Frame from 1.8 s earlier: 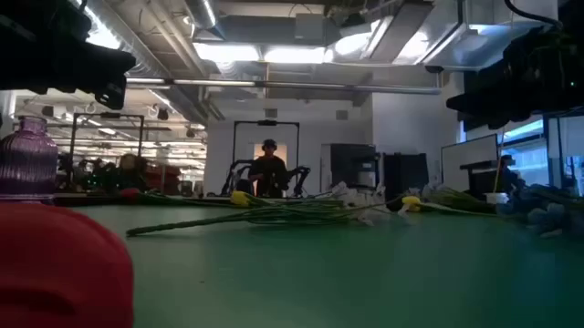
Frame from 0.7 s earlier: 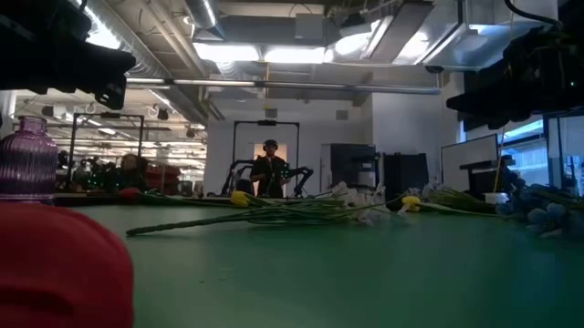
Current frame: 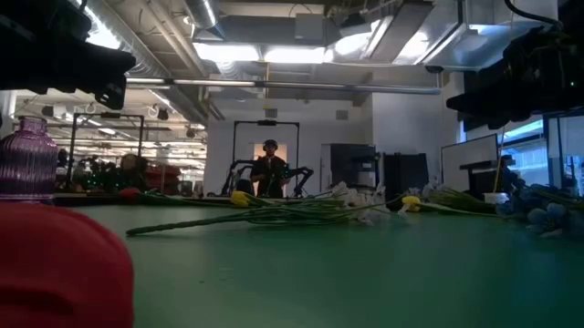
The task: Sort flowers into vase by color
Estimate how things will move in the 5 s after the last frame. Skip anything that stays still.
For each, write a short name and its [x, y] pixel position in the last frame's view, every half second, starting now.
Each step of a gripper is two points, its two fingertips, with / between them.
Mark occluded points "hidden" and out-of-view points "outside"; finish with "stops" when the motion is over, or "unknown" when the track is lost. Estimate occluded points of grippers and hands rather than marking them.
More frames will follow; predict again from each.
long-stemmed artificial flower: hidden hidden hidden hidden hidden hidden hidden [537, 78] hidden hidden [139, 53]
robot's left gripper: [131, 60]/[129, 58] [132, 61]/[129, 59] [132, 60]/[129, 59] [132, 60]/[129, 59] [132, 60]/[129, 58] [132, 59]/[129, 57] [132, 59]/[129, 57] [132, 42]/[129, 40] [121, 6]/[118, 4] outside outside
robot's right gripper: [449, 92]/[449, 93] [449, 92]/[449, 92] [448, 62]/[448, 63] [437, 74]/[437, 75] [414, 68]/[420, 93] outside outside outside [446, 15]/[449, 18] outside outside

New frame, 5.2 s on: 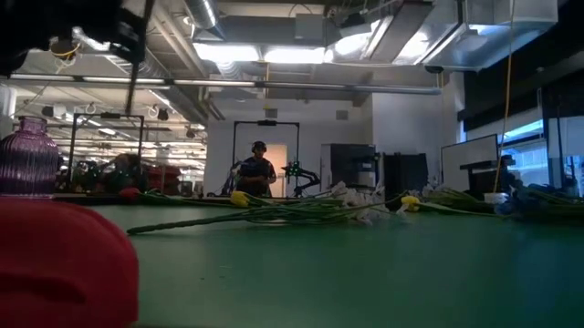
long-stemmed artificial flower: [139, 53] [160, 62] [161, 71] hidden hidden hidden hidden hidden hidden hidden hidden
robot's left gripper: outside [207, 1]/outside outside outside outside outside outside outside outside outside outside

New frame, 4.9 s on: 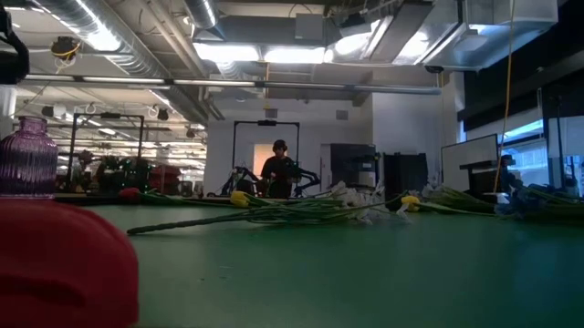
blue artificial flower bunch: [542, 202] [542, 202] [542, 202] [542, 202] [544, 203] [482, 175] [323, 102] [187, 38] [177, 46] [176, 56] hidden
robot's left gripper: outside outside outside outside [142, 16]/[124, 1] outside outside outside outside outside outside
robot's right gripper: outside outside outside [463, 145]/[476, 136] outside [546, 189]/[547, 188] outside outside outside outside outside

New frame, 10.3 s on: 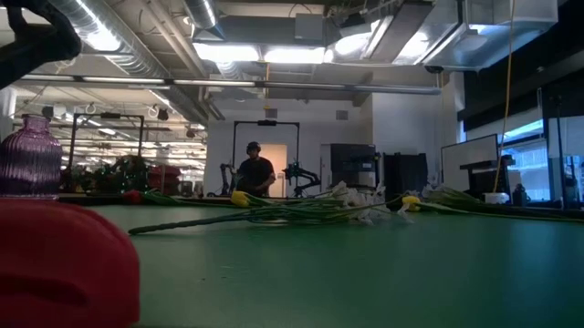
red artificial tulip: [66, 266] [66, 266] [66, 266] [66, 266] [66, 266] [76, 267] [140, 254] [246, 157] [212, 105] [177, 54] [174, 42]
robot's left gripper: outside outside outside outside [56, 38]/[44, 30] [68, 47]/[57, 42] [67, 48]/[57, 43] [72, 22]/[61, 14] outside outside outside
robot's right gripper: outside outside outside outside outside/[376, 114] outside outside [249, 131]/[250, 131] outside outside outside

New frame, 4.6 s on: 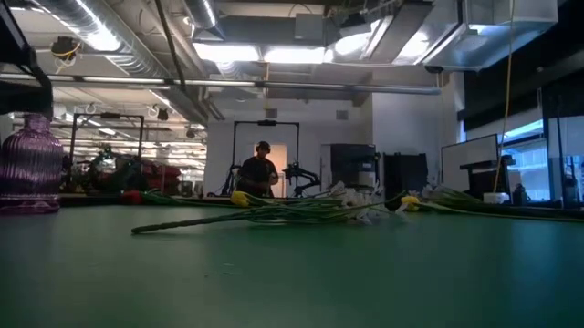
red artificial tulip: [170, 44] [175, 41] [164, 30] [145, 30] [101, 30] [60, 13] hidden hidden hidden hidden hidden

